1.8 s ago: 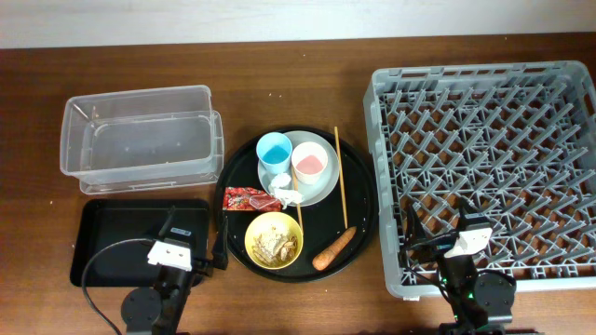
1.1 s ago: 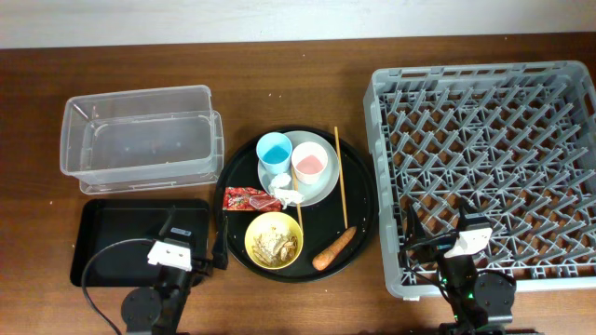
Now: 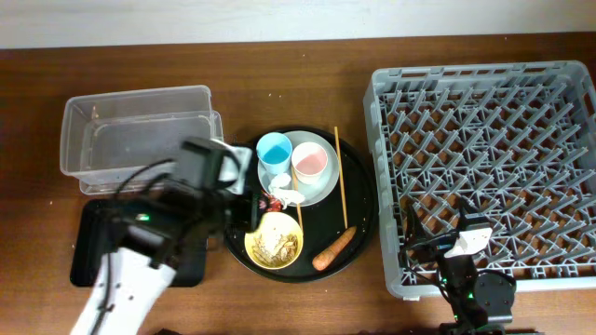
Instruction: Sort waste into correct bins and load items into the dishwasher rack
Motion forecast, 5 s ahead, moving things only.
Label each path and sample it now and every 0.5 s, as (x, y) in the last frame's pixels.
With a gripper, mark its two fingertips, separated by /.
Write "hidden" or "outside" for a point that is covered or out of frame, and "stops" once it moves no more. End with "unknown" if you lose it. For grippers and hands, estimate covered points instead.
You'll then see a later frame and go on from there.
yellow bowl: (274, 240) (274, 240) (274, 240) (192, 227) (135, 223) (143, 209) (168, 207) (237, 221) (272, 235) stops
rice and food scraps: (275, 248) (275, 248) (275, 248) (187, 238) (130, 244) (146, 248) stops
robot's left gripper: (246, 199)/(263, 201) (296, 242)/(306, 245) (298, 244)/(298, 244) (188, 206)/(188, 206) (139, 217)/(139, 217) (141, 208)/(141, 208) (136, 201)/(136, 201) (220, 189)/(220, 189) (293, 240)/(296, 241) (249, 190)/(269, 193) (229, 210)/(249, 195)

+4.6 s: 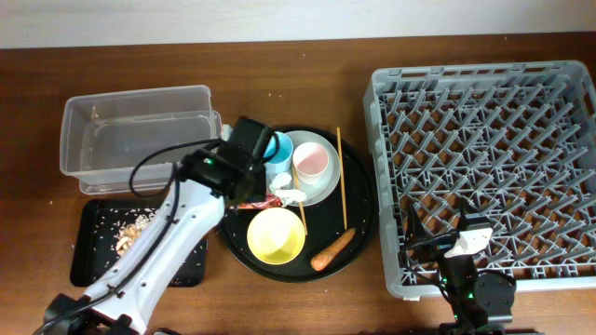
red wrapper: (251, 198) (251, 198) hidden hidden hidden (156, 152) (156, 152) (156, 152) (154, 150) stops
crumpled white napkin: (286, 191) (286, 191) (284, 191) (284, 191) (284, 191) (284, 191) hidden (223, 135) (204, 141) (188, 146) (188, 146)
robot's left gripper: (233, 187)/(253, 188) (234, 210)/(253, 194) (248, 203)/(248, 203) (145, 130)/(145, 130) (202, 128)/(234, 120) (272, 181)/(300, 190) (277, 192)/(285, 195) (210, 143)/(210, 143) (171, 137)/(205, 127) (319, 239)/(341, 258) (326, 246)/(340, 258)

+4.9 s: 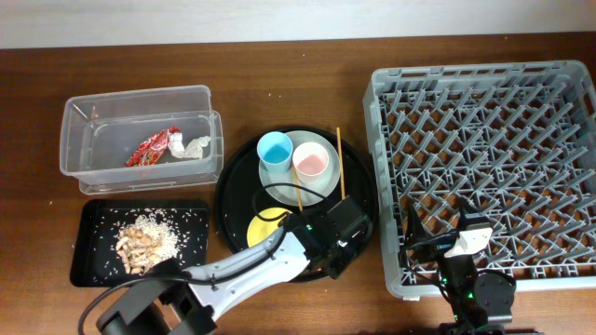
carrot: hidden (332, 251) (331, 252) (283, 241) (188, 221) (183, 239) (182, 246) stops
robot's left gripper: (326, 245)/(342, 259) (327, 249)/(337, 257) (334, 219)/(353, 235) (333, 234)/(337, 237) (176, 226)/(182, 225) (173, 192)/(173, 192) (192, 183)/(192, 183) (258, 190)/(258, 190) (248, 159)/(250, 159) (209, 170)/(215, 169) (260, 160)/(268, 160)
robot's right gripper: (412, 206)/(457, 201) (412, 206)/(457, 201) (412, 206)/(457, 201) (412, 206)/(457, 201) (412, 206)/(457, 201) (412, 206)/(456, 201) (412, 206)/(456, 202) (409, 207)/(453, 201) (385, 187)/(426, 194) (300, 226)/(316, 223) (339, 175)/(368, 174)

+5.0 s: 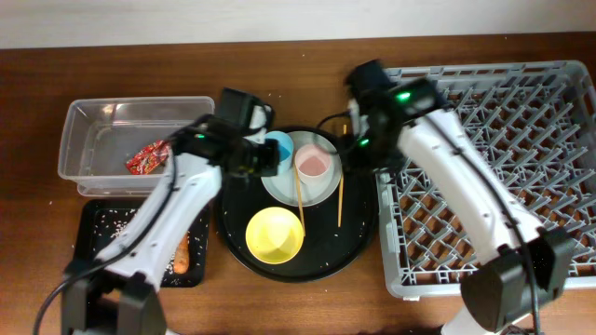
pink cup: (312, 163) (312, 163) (316, 163) (322, 166) (324, 155) (324, 140) (316, 139) (439, 104) (435, 130) (418, 138) (403, 142)
robot's left gripper: (260, 160)/(268, 160) (302, 171)/(317, 172) (297, 160)/(312, 159) (307, 167)/(307, 167) (272, 116)/(272, 116) (298, 131)/(298, 131) (296, 130)/(297, 132) (243, 130)/(281, 130) (241, 137)/(285, 140) (241, 138)/(285, 141) (271, 133)/(271, 133)
robot's right gripper: (339, 175)/(368, 174) (391, 170)/(422, 172) (393, 173)/(424, 175) (394, 174)/(426, 175) (379, 143)/(404, 134) (345, 162)/(346, 145) (328, 168)/(330, 150) (436, 128)/(460, 128) (429, 139)/(451, 141) (408, 144)/(427, 146) (401, 143)/(443, 147)

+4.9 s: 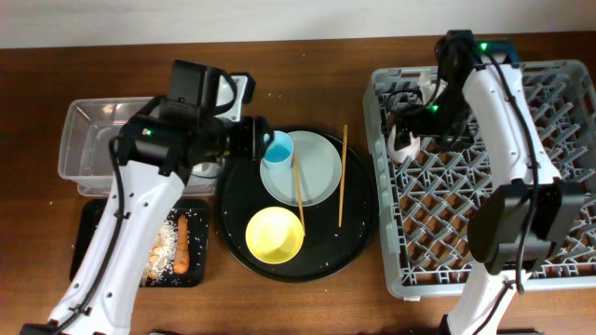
blue cup: (277, 152) (277, 155) (280, 173) (280, 178) (283, 181) (284, 181) (284, 181) (284, 181) (285, 174) (296, 140) (313, 123)
wooden chopstick: (298, 185) (298, 185) (303, 187) (304, 187) (308, 186) (309, 186) (309, 186) (309, 186) (319, 186) (309, 189) (298, 191)
robot's left gripper: (246, 136)/(273, 138) (280, 150)/(280, 150) (262, 153)/(293, 155) (269, 146)/(269, 146) (274, 162)/(274, 162) (260, 151)/(260, 151) (239, 162)/(262, 164) (261, 167)/(272, 176) (282, 172)/(287, 178) (283, 175)/(283, 175) (317, 128)/(317, 128)
robot's right gripper: (396, 147)/(438, 151) (401, 143)/(443, 147) (401, 143)/(443, 147) (401, 144)/(443, 148) (384, 145)/(425, 153) (315, 201)/(315, 201) (306, 209)/(306, 209) (312, 203)/(312, 203) (311, 202)/(312, 203) (332, 168)/(359, 177) (341, 141)/(352, 148)

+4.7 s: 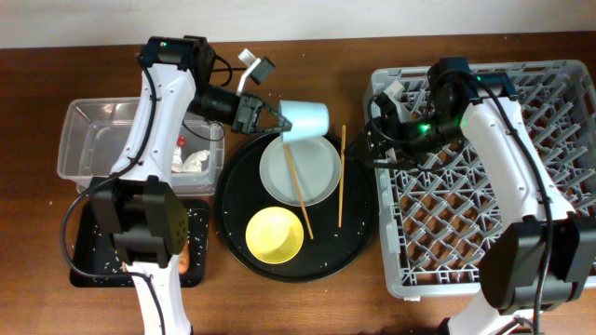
blue cup: (304, 121) (320, 125) (336, 128) (369, 149) (432, 193) (426, 204) (412, 214) (412, 214) hidden hidden (412, 214)
wooden chopstick: (298, 191) (298, 191) (297, 191) (296, 191) (296, 191) (296, 191) (296, 191) (296, 191) (320, 183) (378, 164) (437, 145)
robot's left gripper: (292, 127)/(292, 127) (323, 130)/(323, 130) (327, 132)/(327, 132) (315, 131)/(319, 134) (298, 140)/(311, 145) (285, 144)/(304, 149) (249, 127)/(275, 125) (212, 130)/(248, 121) stops
robot's right gripper: (346, 154)/(367, 166) (346, 129)/(354, 131) (349, 125)/(354, 126) (379, 142)/(390, 147) (428, 184)/(450, 191) (418, 193)/(445, 200) (401, 159)/(432, 162) (312, 164)/(334, 161) (293, 180)/(310, 177) (305, 186)/(305, 186) (462, 134)/(462, 134)

